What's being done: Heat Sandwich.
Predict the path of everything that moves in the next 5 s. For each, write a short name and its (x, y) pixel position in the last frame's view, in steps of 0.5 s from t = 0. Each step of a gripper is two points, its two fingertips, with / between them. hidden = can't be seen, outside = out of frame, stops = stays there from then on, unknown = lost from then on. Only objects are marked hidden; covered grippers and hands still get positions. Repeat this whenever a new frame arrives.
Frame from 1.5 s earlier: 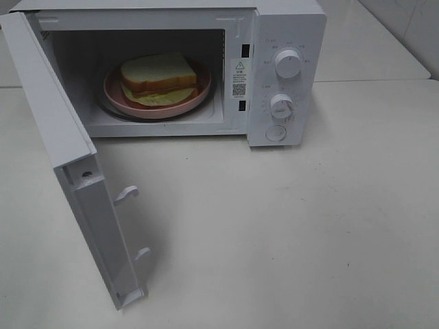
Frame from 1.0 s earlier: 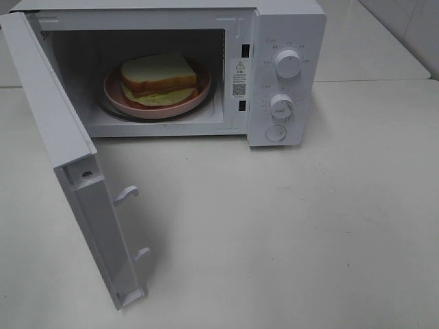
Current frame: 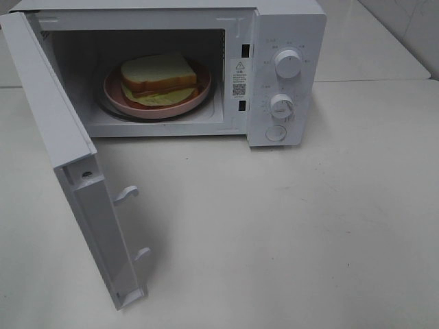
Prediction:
white microwave door: (72, 152) (72, 152) (72, 152) (72, 152) (85, 146) (99, 140) (111, 127) (123, 110) (135, 93) (140, 84) (140, 83)
left gripper: outside outside outside outside outside (58, 104)/(60, 110) (79, 96)/(82, 102) (115, 83)/(119, 87) (151, 70)/(155, 73) (187, 60)/(192, 63) (198, 64)/(203, 67)

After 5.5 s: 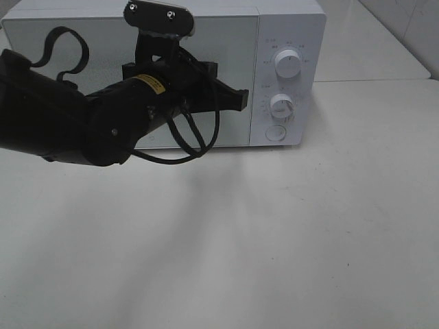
left gripper: (209, 68)/(215, 71) (200, 125)/(205, 130) (204, 211)/(209, 214) (85, 181)/(90, 181) outside outside outside outside outside outside outside

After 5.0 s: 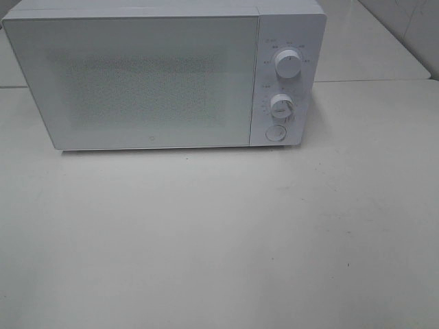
right gripper: outside outside outside outside outside outside outside (390, 90)/(392, 82) (372, 83)/(375, 76) (331, 93)/(336, 87) (300, 108)/(315, 104)

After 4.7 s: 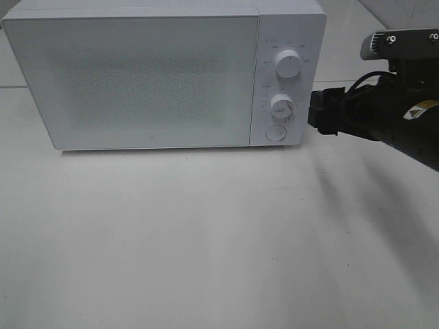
right gripper: (312, 103)/(318, 97) (292, 111)/(313, 108) (269, 128)/(305, 127) (272, 126)/(310, 126) (281, 119)/(319, 119) (284, 116)/(320, 116) (260, 119)/(297, 119) (261, 105)/(298, 105) (257, 106)/(294, 106) stops

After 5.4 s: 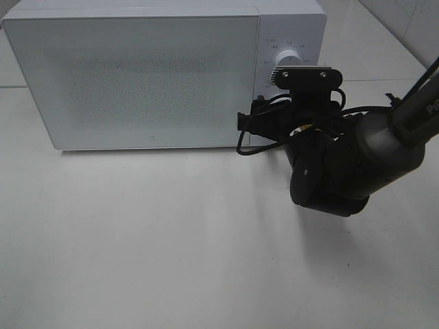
right gripper: (260, 102)/(298, 102) (259, 104)/(295, 104) (266, 104)/(291, 104) (270, 104)/(290, 105) (272, 101)/(290, 108) (277, 97)/(287, 114) (281, 95)/(281, 116) (284, 95)/(279, 116) (283, 95)/(279, 119) (281, 82)/(283, 128) (261, 95)/(251, 117)

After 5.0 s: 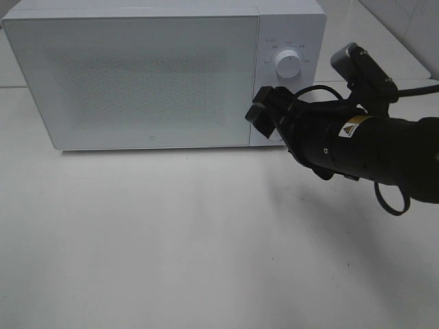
right gripper: (261, 95)/(251, 117) (292, 167)/(293, 163) outside outside outside outside outside outside outside (423, 48)/(426, 38) (372, 53)/(376, 45)

